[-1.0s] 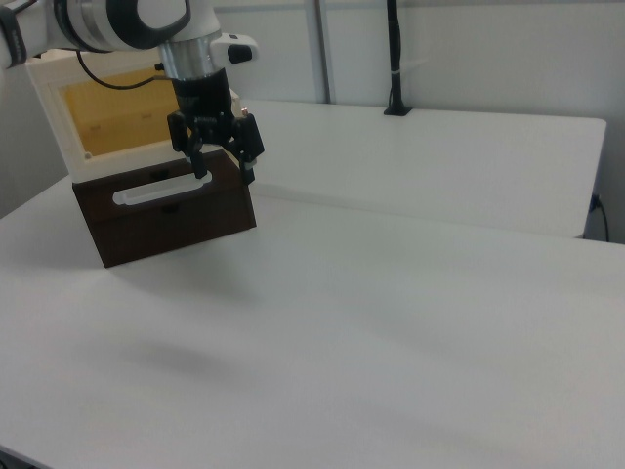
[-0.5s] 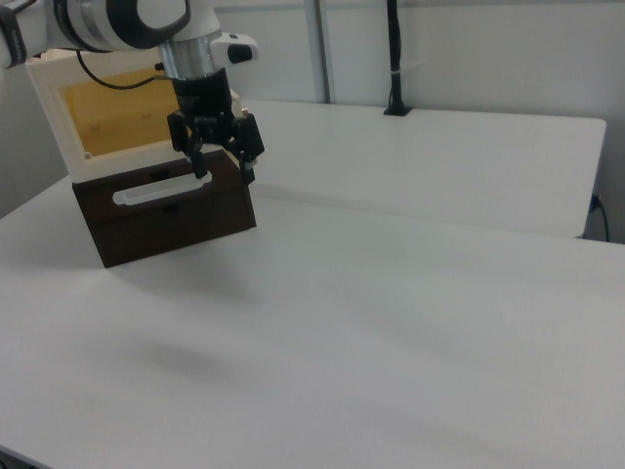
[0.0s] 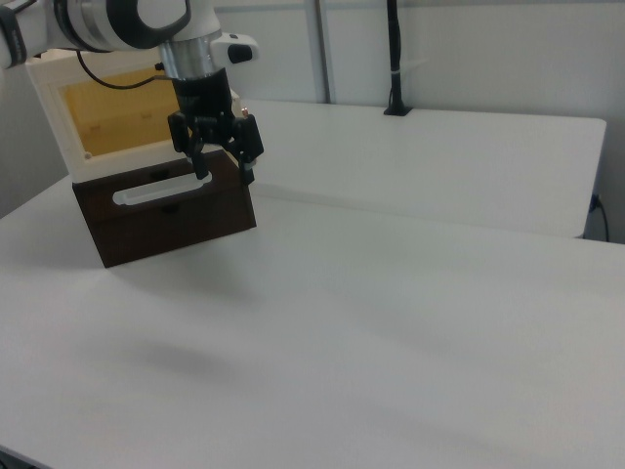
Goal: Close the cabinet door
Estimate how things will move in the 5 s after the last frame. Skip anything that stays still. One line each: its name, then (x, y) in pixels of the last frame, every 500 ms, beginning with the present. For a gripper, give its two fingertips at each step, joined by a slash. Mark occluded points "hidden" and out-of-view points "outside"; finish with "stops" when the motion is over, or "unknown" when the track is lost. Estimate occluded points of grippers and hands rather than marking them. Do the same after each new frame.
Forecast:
cream cabinet door with orange handle: (227, 120) (227, 120) (227, 120) (223, 121) (214, 123) (205, 126) (178, 123) (146, 118) (140, 111) stops
gripper: (248, 184)/(206, 179) (237, 190)/(226, 188) (237, 170)/(237, 170) (255, 92)/(254, 92) (264, 77)/(263, 77) (223, 90)/(223, 90) (179, 94)/(178, 94) (125, 101)/(124, 101) (119, 92)/(119, 92) (147, 149)/(146, 149) (197, 175)/(196, 175)

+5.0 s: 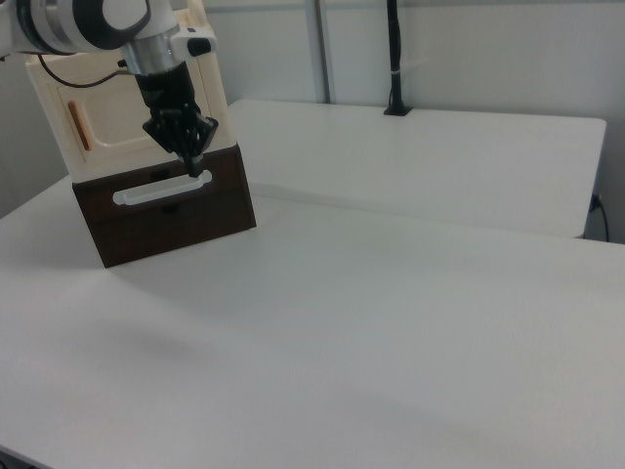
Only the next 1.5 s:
gripper: (197, 175)/(197, 175) (213, 191)/(204, 190) (233, 188)/(194, 184) (235, 187)/(193, 183)

